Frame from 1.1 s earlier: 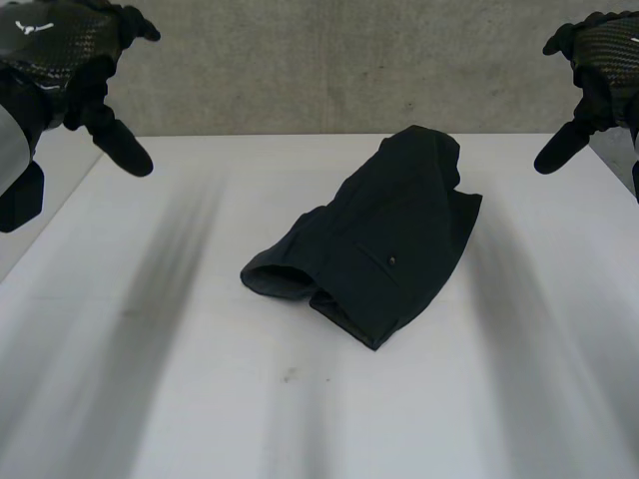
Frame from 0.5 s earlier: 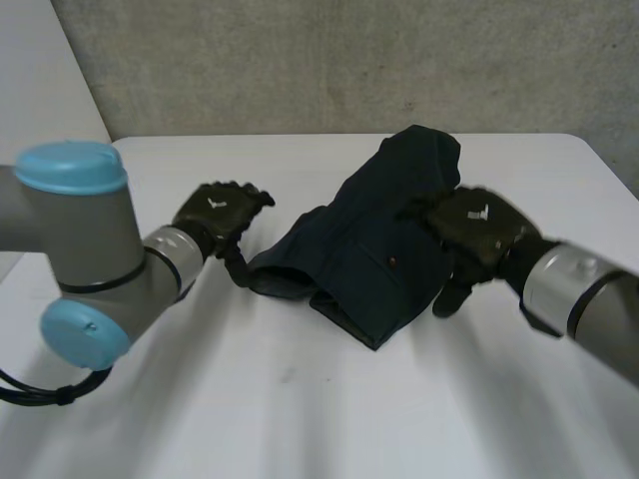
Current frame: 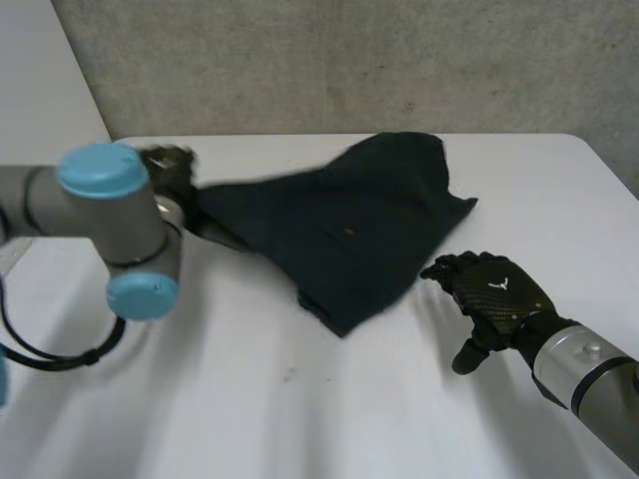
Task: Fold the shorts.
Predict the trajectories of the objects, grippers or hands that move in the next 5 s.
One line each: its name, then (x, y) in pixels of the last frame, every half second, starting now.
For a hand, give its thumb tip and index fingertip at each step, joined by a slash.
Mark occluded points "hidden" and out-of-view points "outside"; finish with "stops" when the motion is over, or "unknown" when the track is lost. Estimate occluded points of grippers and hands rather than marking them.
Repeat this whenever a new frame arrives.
dark shorts: (344, 222) (205, 175) (261, 220) (318, 265) (353, 264) (382, 251) (383, 250) (385, 242) (389, 241) (362, 253) (344, 270)
left robot hand: (198, 215)/(195, 190) (292, 90)/(303, 55) (260, 172)/(279, 112) (228, 255)/(256, 168) (224, 276)/(248, 183) (227, 282)/(244, 188) (228, 294)/(247, 199) (241, 302)/(256, 211) (290, 303)/(294, 241) (288, 230)/(295, 205) (287, 265)/(299, 243)
right robot hand: (460, 367)/(422, 274) (460, 364)/(429, 272) (462, 328)/(441, 267) (464, 292)/(453, 261) (455, 298)/(440, 255) (444, 314)/(421, 249) (416, 327)/(401, 298) (426, 288)/(409, 261) (427, 246)/(405, 213) (434, 254)/(413, 220) (441, 275)/(405, 229)

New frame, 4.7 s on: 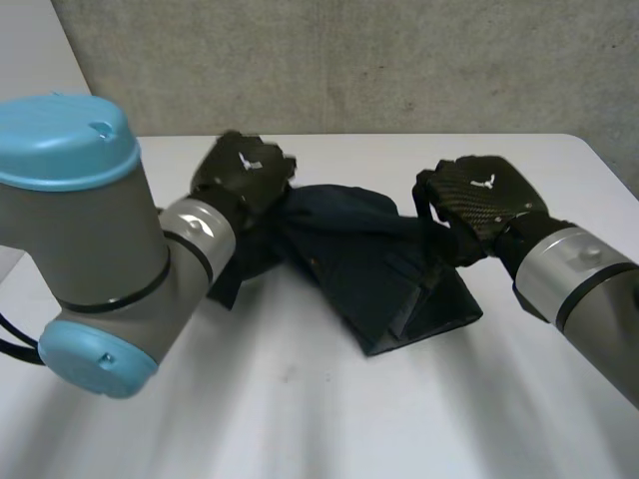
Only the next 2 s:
dark shorts: (344, 259) (344, 277) (320, 254) (295, 231) (280, 218)
left robot hand: (280, 207)/(291, 185) (292, 304)/(305, 282) (227, 251)/(240, 226) (163, 197)/(176, 169) (125, 165)/(138, 135)
right robot hand: (444, 254)/(424, 220) (439, 289)/(391, 235) (443, 241)/(404, 194) (447, 193)/(417, 154) (449, 165)/(424, 130)

